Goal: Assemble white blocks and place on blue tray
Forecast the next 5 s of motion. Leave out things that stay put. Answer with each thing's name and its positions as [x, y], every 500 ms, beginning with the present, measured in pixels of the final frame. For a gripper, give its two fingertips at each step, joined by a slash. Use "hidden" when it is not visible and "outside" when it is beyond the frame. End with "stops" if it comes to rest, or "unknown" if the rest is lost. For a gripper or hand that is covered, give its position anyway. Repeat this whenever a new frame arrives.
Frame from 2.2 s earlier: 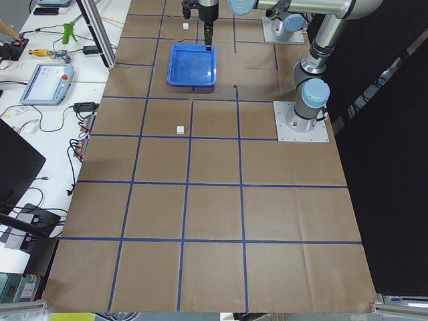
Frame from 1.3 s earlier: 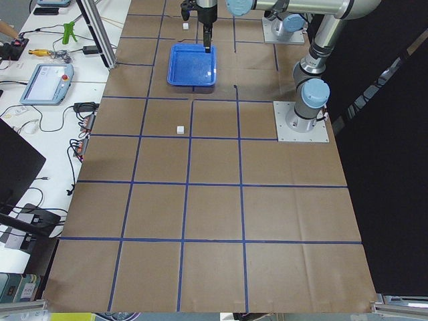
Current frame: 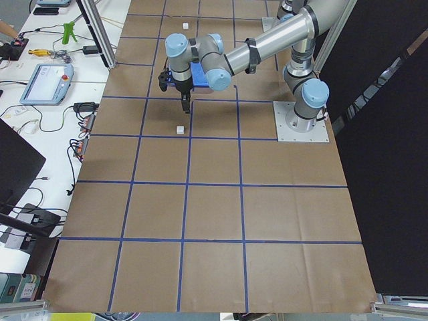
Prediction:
white block: [181, 130] [181, 130] [181, 130] [180, 123] [179, 113] [179, 103] [184, 90] [192, 76] [197, 68] stops
white block: [185, 26] [185, 26] [185, 26] [185, 26] [185, 26] [185, 26] [185, 25] [184, 24] [182, 20] [181, 15] [185, 21]
robot's left gripper: [188, 112]/[189, 97] [182, 127]/[184, 113] [181, 134]/[183, 121] [181, 133]/[182, 125] [180, 131]/[181, 126] [178, 112]/[181, 107] [183, 82]/[188, 79] [193, 69]/[199, 68] [196, 69]/[202, 69] stops
robot's right gripper: outside outside outside [188, 10]/[174, 10] [192, 20]/[179, 21] [194, 25]/[181, 26] [193, 26]/[182, 26] [189, 27]/[184, 27] [186, 21]/[181, 21] [184, 17]/[179, 16] [190, 23]/[184, 22]

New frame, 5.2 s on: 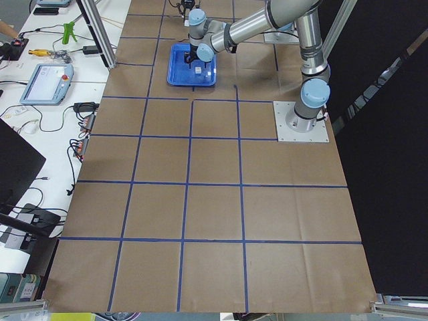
white block: [187, 23] hidden hidden hidden [193, 60] [194, 62] [196, 64] stops
robot's left gripper: [192, 68]/[204, 68] [187, 58]/[203, 57] [188, 50]/[201, 44] [190, 37]/[199, 28] [196, 39]/[202, 28] [200, 38]/[205, 27] [203, 40]/[206, 28] stops
robot's right gripper: [192, 25]/[186, 24] [195, 33]/[189, 32] [194, 45]/[189, 44] [196, 56]/[190, 55] [197, 62]/[192, 61] [199, 65]/[194, 64] [201, 66]/[195, 65] stops

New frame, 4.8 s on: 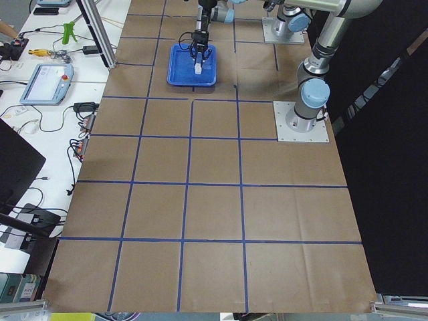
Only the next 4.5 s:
robot's right gripper: [202, 68]/[196, 67] [202, 68]/[197, 67] [204, 68]/[198, 68] [204, 68]/[198, 67] [204, 69]/[198, 67] [205, 68]/[197, 67] [202, 63]/[188, 59] [198, 46]/[186, 42] [201, 31]/[196, 23] [210, 7]/outside

